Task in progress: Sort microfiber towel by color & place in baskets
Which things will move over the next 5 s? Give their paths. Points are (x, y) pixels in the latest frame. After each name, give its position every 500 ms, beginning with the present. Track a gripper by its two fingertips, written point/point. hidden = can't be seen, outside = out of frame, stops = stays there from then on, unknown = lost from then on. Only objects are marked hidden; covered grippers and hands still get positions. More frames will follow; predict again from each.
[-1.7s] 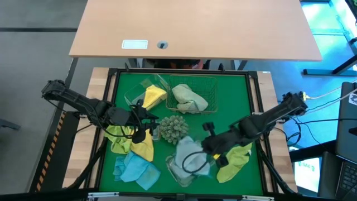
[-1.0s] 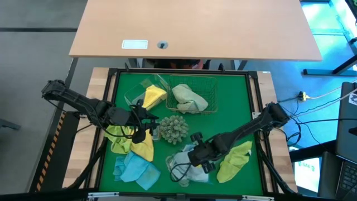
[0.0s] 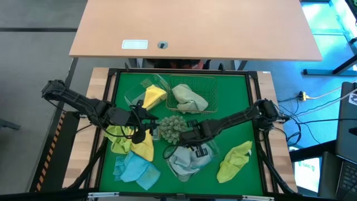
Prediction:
lime green towel: (119, 137) (119, 137) (119, 137) (119, 137) (119, 137) (119, 137) (119, 137) (119, 137) (119, 137) (119, 136) (126, 126)
robot's left gripper: (159, 120)/(159, 125) (159, 120)/(159, 125) (152, 127)/(150, 132) (133, 130)/(133, 134) (124, 121)/(126, 124) (122, 122)/(125, 125) (125, 120)/(128, 123) (124, 123)/(127, 125) (124, 124)/(126, 126) (125, 124)/(126, 125) (125, 118)/(125, 118)
robot's right gripper: (192, 141)/(192, 140) (195, 145)/(194, 140) (196, 144)/(194, 137) (201, 142)/(199, 135) (205, 139)/(204, 132) (212, 139)/(211, 132) (218, 132)/(218, 126) stops

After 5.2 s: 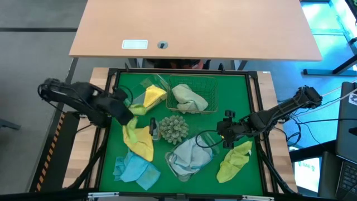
lime green towel: (130, 119) (143, 99) (166, 91) (190, 87) (192, 94) (191, 97) (191, 97) (193, 96) (196, 94) stops
robot's left gripper: (129, 111)/(129, 111) (137, 87)/(137, 87) (168, 75)/(168, 75) (194, 74)/(194, 74) (199, 83)/(199, 83) (197, 93)/(197, 93) (196, 92)/(197, 93) (197, 91)/(198, 93) (186, 85)/(187, 88) (174, 95)/(174, 100) (170, 117)/(170, 122)
robot's right gripper: (217, 134)/(218, 127) (216, 134)/(216, 128) (216, 134)/(216, 128) (216, 134)/(216, 128) (216, 135)/(216, 128) (216, 135)/(216, 128) (216, 135)/(216, 129) (216, 135)/(216, 129) (218, 141)/(218, 135) (226, 156)/(226, 150) (234, 167)/(233, 160)

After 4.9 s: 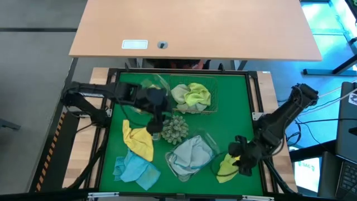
lime green towel: (234, 162) (235, 162) (235, 161) (235, 161) (235, 160) (235, 157) (231, 146) (218, 125) (207, 106) (199, 96) (195, 92)
robot's left gripper: (173, 114)/(172, 119) (158, 124)/(158, 129) (153, 134)/(152, 139) (148, 142)/(146, 148) (149, 135)/(149, 140) (141, 143)/(139, 149) (135, 147)/(133, 153) stops
robot's right gripper: (233, 165)/(232, 159) (230, 171)/(230, 164) (228, 168)/(228, 162) (228, 165)/(228, 163) (228, 164)/(228, 163) (232, 160)/(232, 160) (230, 145)/(230, 145) (222, 127)/(222, 127) (210, 99)/(210, 98) (200, 85)/(200, 85) (197, 88)/(197, 88)

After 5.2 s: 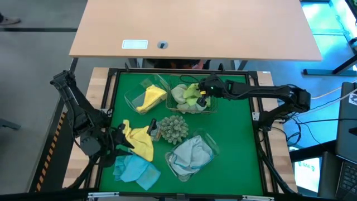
robot's left gripper: (134, 149)/(132, 155) (133, 150)/(132, 155) (132, 140)/(132, 145) (139, 137)/(140, 141) (140, 136)/(142, 140) (140, 138)/(142, 143) (142, 138)/(143, 143) (143, 139)/(143, 140) (142, 139)/(142, 139) (140, 137)/(140, 137) (137, 135)/(137, 135)
robot's right gripper: (197, 88)/(197, 88) (194, 90)/(196, 86) (200, 93)/(203, 86) (202, 101)/(204, 94) (207, 117)/(208, 110) (210, 133)/(210, 125) (214, 145)/(213, 136) (216, 149)/(216, 141) stops

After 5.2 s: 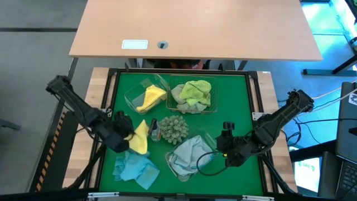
yellow towel: (137, 137) (134, 111) (129, 81) (142, 84) (150, 88) (151, 93) (150, 97) stops
robot's left gripper: (134, 133)/(134, 133) (129, 107)/(129, 107) (121, 79)/(121, 79) (132, 78)/(132, 78) (149, 80)/(149, 80) (148, 87)/(148, 87) (147, 92)/(147, 92) (146, 91)/(148, 93) (142, 87)/(144, 91) (127, 114)/(128, 117) (129, 138)/(130, 142)

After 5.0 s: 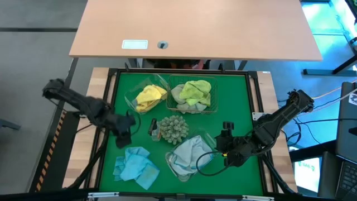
bright blue towel: (139, 168) (139, 168) (139, 168) (140, 169) (141, 169) (145, 170) (161, 168) (173, 157) (185, 146) (186, 152) (187, 156)
robot's left gripper: (129, 138)/(130, 142) (131, 163)/(132, 167) (134, 163)/(135, 167) (136, 162)/(137, 166) (137, 164)/(137, 164) (143, 165)/(143, 165) (159, 164)/(159, 164) (169, 148)/(169, 148) (183, 145)/(183, 145) (191, 153)/(191, 153) (190, 154)/(190, 154)

